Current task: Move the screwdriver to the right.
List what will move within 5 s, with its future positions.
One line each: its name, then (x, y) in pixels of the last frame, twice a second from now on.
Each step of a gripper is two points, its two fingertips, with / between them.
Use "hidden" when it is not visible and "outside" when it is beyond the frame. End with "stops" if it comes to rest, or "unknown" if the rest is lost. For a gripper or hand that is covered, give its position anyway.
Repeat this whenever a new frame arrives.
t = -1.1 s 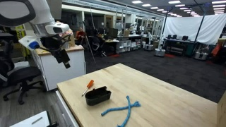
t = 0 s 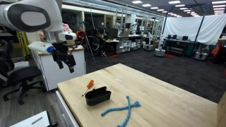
orange-handled screwdriver: (88, 87) (88, 87) (88, 87) (88, 87) (88, 88) (89, 88) (89, 88) (90, 81) (93, 66) (100, 74) (100, 84)
black two-finger gripper: (61, 68)/(72, 72) (69, 71)/(81, 74) (71, 74)/(84, 76) (75, 77)/(87, 78) (80, 80)/(91, 81) (84, 82)/(92, 82) (88, 83)/(93, 84) (90, 77)/(95, 78) (93, 62)/(97, 63) (104, 69)/(109, 71) (105, 79)/(110, 82)

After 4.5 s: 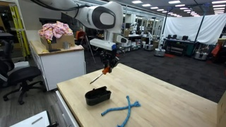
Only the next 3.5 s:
orange-handled screwdriver: (100, 75) (100, 84) (100, 94) (101, 98) (102, 98) (103, 98) (104, 101) (105, 106)
black two-finger gripper: (105, 70)/(110, 72) (105, 80)/(110, 82) (105, 90)/(109, 93) (106, 94)/(110, 97) (107, 94)/(111, 97) (108, 94)/(112, 97) (110, 96)/(114, 99) (112, 99)/(116, 102)

